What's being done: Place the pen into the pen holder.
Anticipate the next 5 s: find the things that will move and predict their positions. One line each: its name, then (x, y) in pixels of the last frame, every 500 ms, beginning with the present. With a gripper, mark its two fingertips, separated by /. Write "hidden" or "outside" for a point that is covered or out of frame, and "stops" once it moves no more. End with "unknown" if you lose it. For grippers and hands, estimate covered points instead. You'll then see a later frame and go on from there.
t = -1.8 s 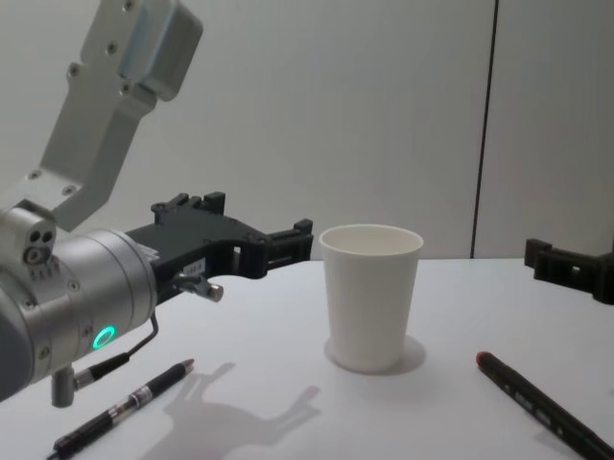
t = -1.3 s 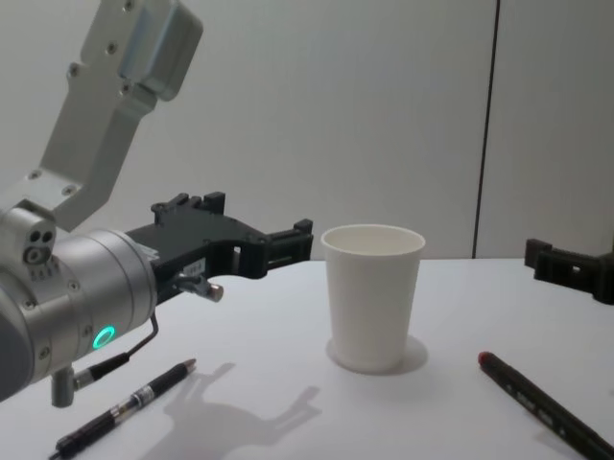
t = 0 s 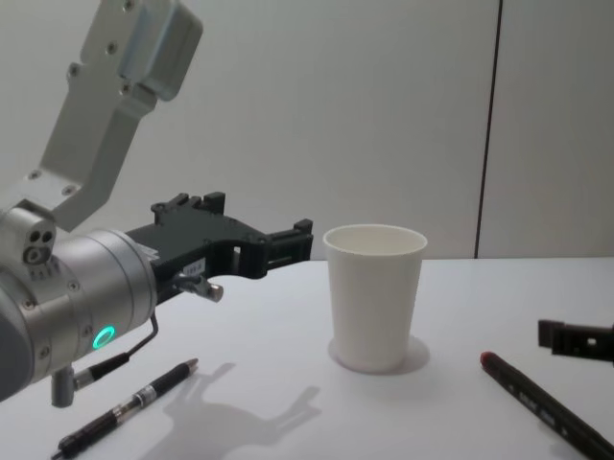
black marker with red ends: (549, 410) (549, 410) (549, 410) (549, 410) (549, 410) (549, 410) (539, 411) (530, 409) (531, 382) (524, 330) (513, 261)
right gripper: (543, 333)/(612, 329) (518, 360)/(603, 352) (483, 363)/(570, 355) (453, 359)/(539, 350) (439, 362)/(521, 352) (443, 369)/(509, 361) (460, 371)/(499, 366) (477, 370)/(494, 366) (476, 341)/(496, 336) (467, 282)/(489, 275) (453, 209)/(475, 200)

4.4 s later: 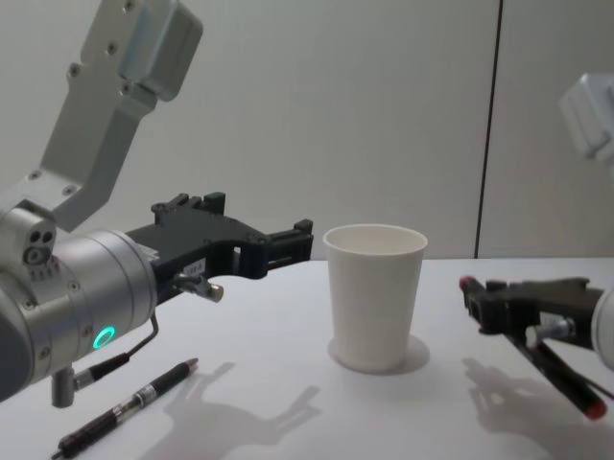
black marker with red ends: (527, 344) (516, 275) (502, 204) (480, 142) (457, 107) (437, 112) (393, 126) (369, 190) (357, 254) (370, 266) (359, 269)
right gripper: (470, 296)/(491, 290) (456, 223)/(478, 215) (440, 149)/(463, 138) (417, 83)/(441, 66) (399, 50)/(423, 30) (385, 58)/(407, 39) (344, 74)/(364, 58) (317, 92)/(340, 76) (295, 109)/(325, 89) (285, 116)/(337, 82) (299, 109)/(362, 73)

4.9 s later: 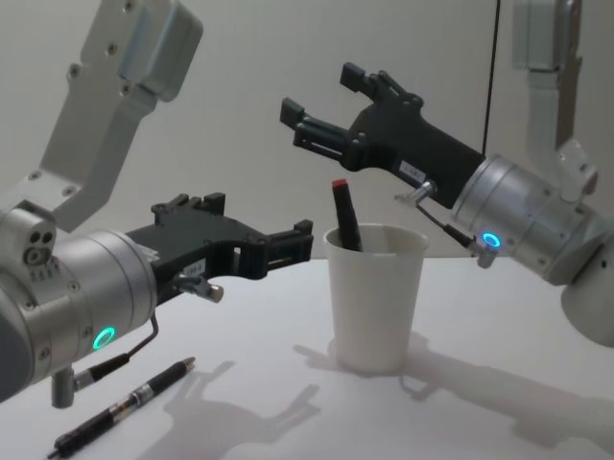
left gripper: (217, 203)/(305, 232) (217, 203)/(305, 232) (217, 203)/(305, 232) (217, 203)/(305, 232) (217, 203)/(305, 232) (214, 207)/(301, 237) (196, 224)/(281, 259) (164, 256)/(247, 295) (142, 296)/(223, 330) (122, 323)/(200, 352) (94, 339)/(171, 373)
right gripper: (288, 111)/(348, 75) (343, 98)/(415, 68) (399, 85)/(483, 60) (484, 122)/(569, 101) (554, 162)/(612, 143) (584, 180)/(612, 162) (592, 185)/(612, 168) stops

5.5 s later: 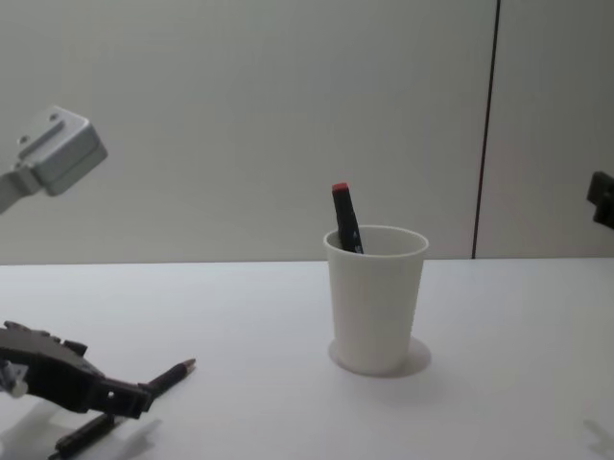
black and clear ballpoint pen: (123, 409) (123, 409) (122, 409) (119, 400) (122, 364) (130, 304) (150, 208) (196, 149) (261, 115) (326, 82) (380, 89)
left gripper: (77, 354)/(146, 397) (81, 378)/(141, 414) (95, 400)/(128, 414) (108, 400)/(121, 405) (111, 364)/(124, 369) (120, 305)/(132, 311) (136, 213)/(149, 219) (178, 158)/(192, 164) (238, 127)/(254, 135) (299, 95)/(315, 106) (346, 107)/(361, 122)

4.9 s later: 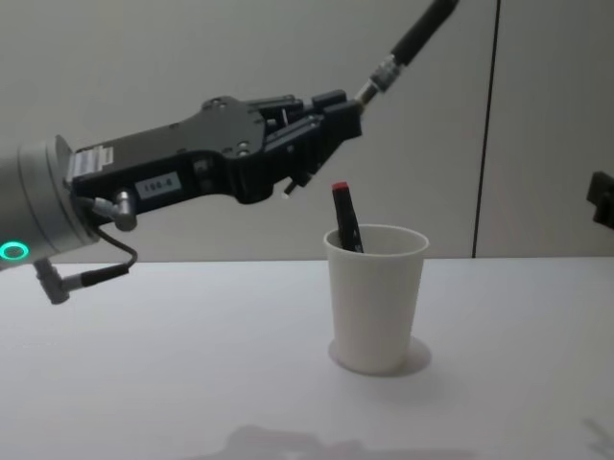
black and clear ballpoint pen: (375, 86) (398, 99) (404, 102) (405, 102) (406, 102) (406, 102) (406, 102) (406, 102) (406, 102) (419, 125) (436, 153)
left gripper: (342, 104)/(357, 119) (363, 117)/(375, 132) (367, 120)/(380, 136) stops
right gripper: (595, 187)/(612, 170) (578, 182)/(612, 171) (540, 167)/(612, 163) (512, 117)/(582, 116) (495, 78)/(561, 85) (489, 66)/(553, 79) (468, 59)/(525, 75) (436, 56)/(487, 72) (415, 60)/(453, 68) (413, 65)/(440, 68) (415, 69)/(432, 70)

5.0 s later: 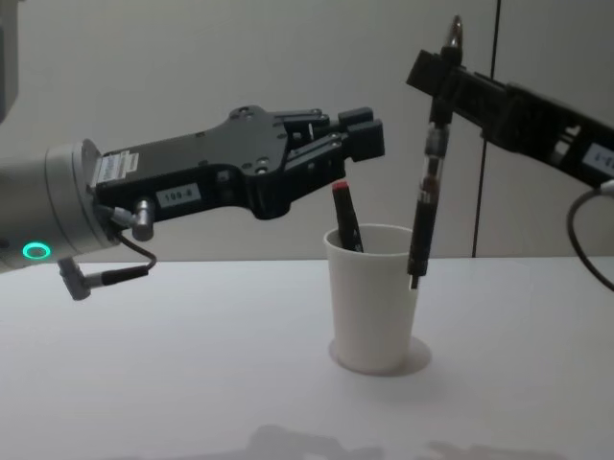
black marker with red ends: (358, 271) (358, 271) (358, 271) (358, 271) (358, 271) (358, 271) (358, 271) (358, 271) (358, 271) (358, 271) (380, 268)
black and clear ballpoint pen: (436, 153) (433, 148) (436, 137) (448, 137) (460, 137) (465, 122) (471, 107) (440, 111) (401, 120) (347, 274) (366, 278)
left gripper: (369, 122)/(381, 138) (369, 122)/(381, 138) (368, 113)/(395, 148) (364, 109)/(398, 154) (359, 105)/(400, 161) stops
right gripper: (415, 69)/(432, 70) (413, 62)/(431, 63) (417, 52)/(436, 54) (427, 55)/(448, 54) (436, 58)/(460, 55) (440, 53)/(464, 47) (443, 47)/(469, 40) (413, 55)/(437, 48) (375, 66)/(396, 59) (339, 90)/(380, 75) (319, 95)/(390, 69)

